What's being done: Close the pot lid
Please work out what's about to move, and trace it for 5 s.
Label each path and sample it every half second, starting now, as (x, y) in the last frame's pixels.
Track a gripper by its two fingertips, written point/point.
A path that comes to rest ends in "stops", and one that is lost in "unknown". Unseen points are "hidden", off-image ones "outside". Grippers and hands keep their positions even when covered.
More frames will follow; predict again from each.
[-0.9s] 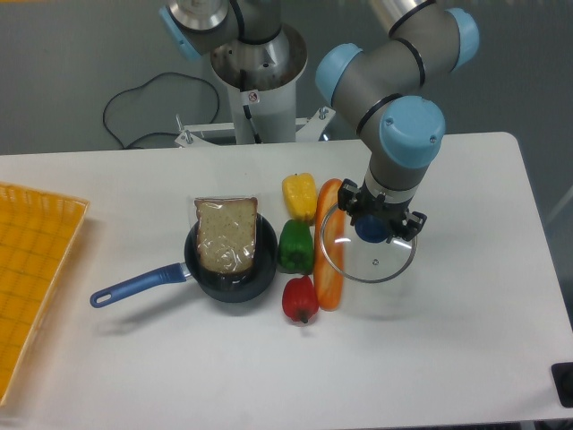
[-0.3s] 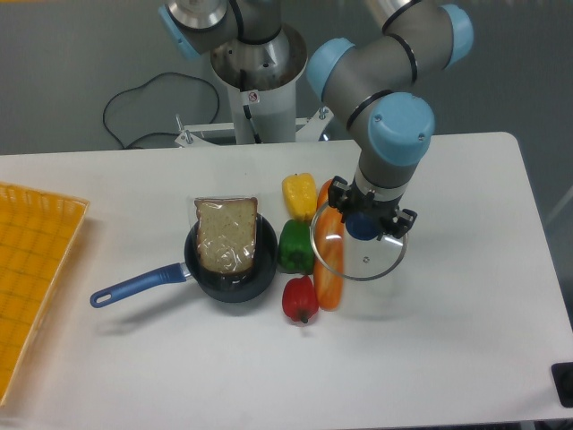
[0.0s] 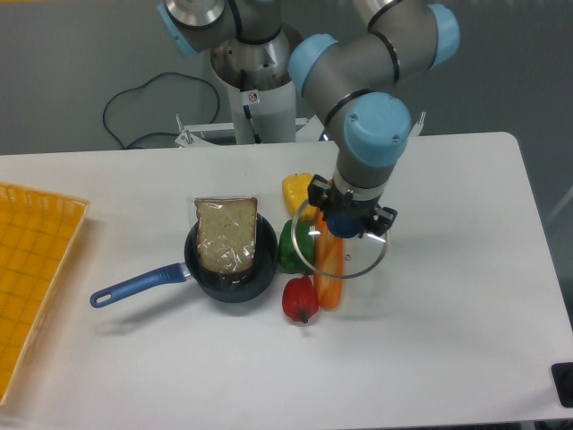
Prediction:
glass pot lid with blue knob: (339, 236) (303, 230) (269, 220) (258, 216) (251, 214) (243, 218) (235, 220) (231, 222) (228, 223) stops
gripper: (359, 233)/(335, 222) (319, 225)/(296, 214) (282, 217)/(259, 206) (270, 214)/(247, 203) (264, 210)/(242, 198) (255, 222)/(232, 211) (246, 222)/(223, 211) (239, 224)/(216, 214) stops

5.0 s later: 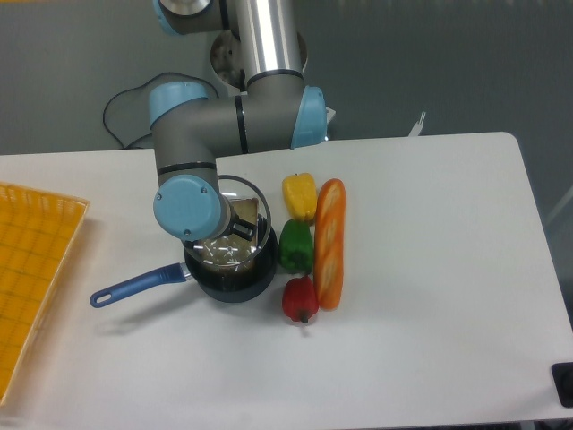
glass pot lid with blue knob: (225, 222) (224, 224) (227, 229) (229, 232) (231, 234) stops
gripper: (235, 226)/(212, 216) (234, 227)/(211, 217) (236, 233)/(212, 223) (238, 235)/(215, 225) (239, 238)/(216, 228) (240, 239)/(216, 229) (241, 240)/(216, 230) (245, 242)/(211, 229) (248, 243)/(207, 227) (252, 236)/(207, 217) (265, 240)/(216, 223)

